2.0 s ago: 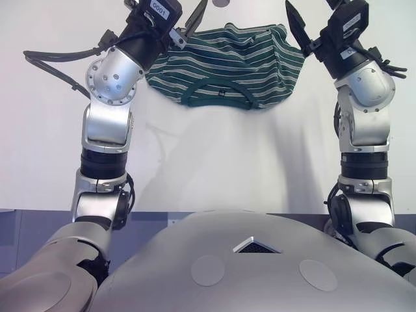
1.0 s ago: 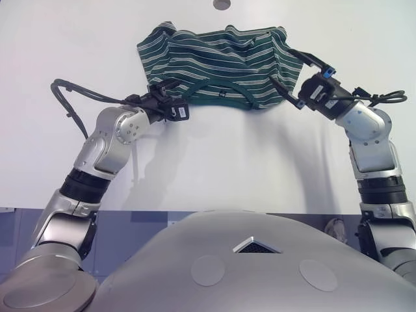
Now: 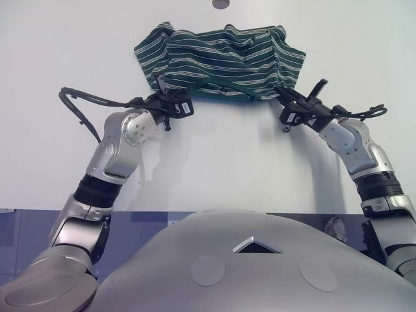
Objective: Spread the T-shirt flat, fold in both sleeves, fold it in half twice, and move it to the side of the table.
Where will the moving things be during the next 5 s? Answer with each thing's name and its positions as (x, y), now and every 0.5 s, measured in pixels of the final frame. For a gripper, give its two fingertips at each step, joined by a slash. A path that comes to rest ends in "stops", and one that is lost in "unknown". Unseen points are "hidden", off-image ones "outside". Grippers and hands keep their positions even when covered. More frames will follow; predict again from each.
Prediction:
green striped T-shirt: (221, 63) (232, 35) (226, 16) (205, 8) (230, 6) (241, 60) (242, 109) (254, 125) (320, 107) (320, 107) (251, 78)
left gripper: (183, 90)/(183, 94) (181, 16)/(183, 20) outside outside outside (196, 88)/(194, 92) (191, 159)/(187, 166) (223, 141)/(214, 169) (246, 67)/(241, 115) (281, 53)/(286, 83) (212, 26)/(213, 50)
right gripper: (274, 88)/(276, 95) (300, 15)/(299, 16) outside outside outside (322, 101)/(324, 105) (307, 143)/(311, 150) (305, 112)/(312, 133) (359, 49)/(356, 70) outside (344, 0)/(351, 0)

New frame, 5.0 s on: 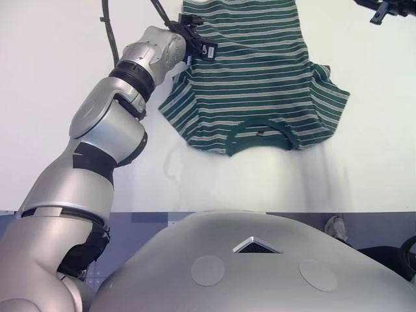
green striped T-shirt: (251, 78) (240, 73) stops
left gripper: (212, 26)/(213, 50) (166, 28)/(178, 40) (136, 75)/(155, 70) (157, 103)/(162, 97) (154, 100)/(157, 96) (172, 96)/(175, 94) (202, 95)/(206, 94) (203, 76)/(211, 78) (189, 35)/(203, 41) (189, 34)/(203, 39) (186, 32)/(201, 36)
right gripper: (344, 0)/(351, 0) outside (329, 46)/(309, 55) (334, 47)/(313, 57) (334, 44)/(313, 53) (334, 44)/(313, 53) (334, 43)/(313, 52) (342, 66)/(324, 65) (345, 104)/(335, 92) (330, 92)/(325, 87) (328, 80)/(324, 78)

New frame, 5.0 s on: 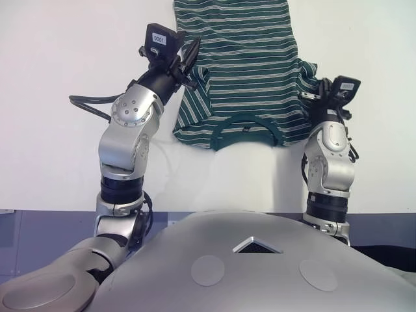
green striped T-shirt: (241, 73) (240, 73) (239, 72) (239, 72) (239, 72) (239, 72) (234, 86) (225, 131) (225, 103) (225, 87) (223, 80)
left gripper: (186, 32)/(201, 36) (185, 35)/(197, 52) (184, 39)/(193, 67) (173, 110)/(168, 131) (188, 109)/(182, 129) (196, 122)/(193, 126) (195, 149)/(193, 152) (162, 187)/(160, 190) (178, 88)/(178, 85) (175, 58)/(176, 53) (158, 56)/(160, 51)
right gripper: (328, 80)/(324, 78) (323, 58)/(311, 67) (319, 36)/(298, 57) (334, 113)/(326, 134) (307, 115)/(301, 135) (291, 123)/(290, 131) (283, 141)/(284, 145) (290, 181)/(292, 184) (285, 88)/(286, 84) (275, 58)/(276, 53) (275, 50)/(277, 43)

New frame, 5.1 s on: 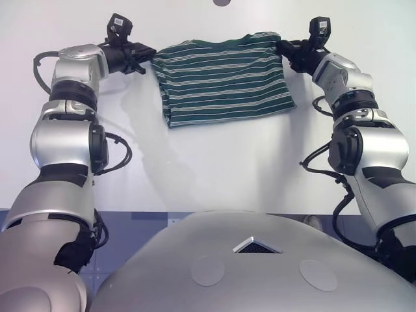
green striped T-shirt: (222, 79) (222, 79) (234, 95) (254, 118) (259, 114) (263, 111) (259, 113) (250, 128) (249, 139) (251, 128) (254, 117)
left gripper: (154, 56)/(157, 51) (114, 0)/(127, 0) outside outside outside (230, 138)/(224, 153) (222, 142)/(219, 147) (204, 156)/(202, 160) (199, 144)/(199, 151) (203, 95)/(209, 106) (208, 46)/(218, 62)
right gripper: (276, 48)/(278, 42) (261, 37)/(250, 44) (203, 115)/(201, 132) (249, 153)/(253, 170) (265, 149)/(267, 168) (281, 144)/(281, 166) (280, 157)/(281, 166) (284, 171)/(285, 178) (291, 163)/(290, 172) (291, 118)/(286, 126) (291, 73)/(282, 81)

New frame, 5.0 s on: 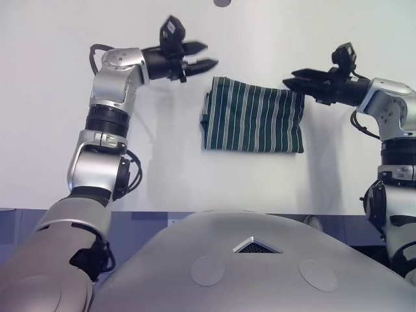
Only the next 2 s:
green striped T-shirt: (254, 117) (254, 117) (174, 60) (83, 36) (83, 37)
left gripper: (208, 46)/(218, 62) (276, 97)/(274, 136) (178, 38)/(194, 61) (73, 8)/(104, 13) outside
right gripper: (291, 73)/(282, 81) (370, 61)/(345, 59) (360, 60)/(336, 57) (352, 53)/(328, 49) outside

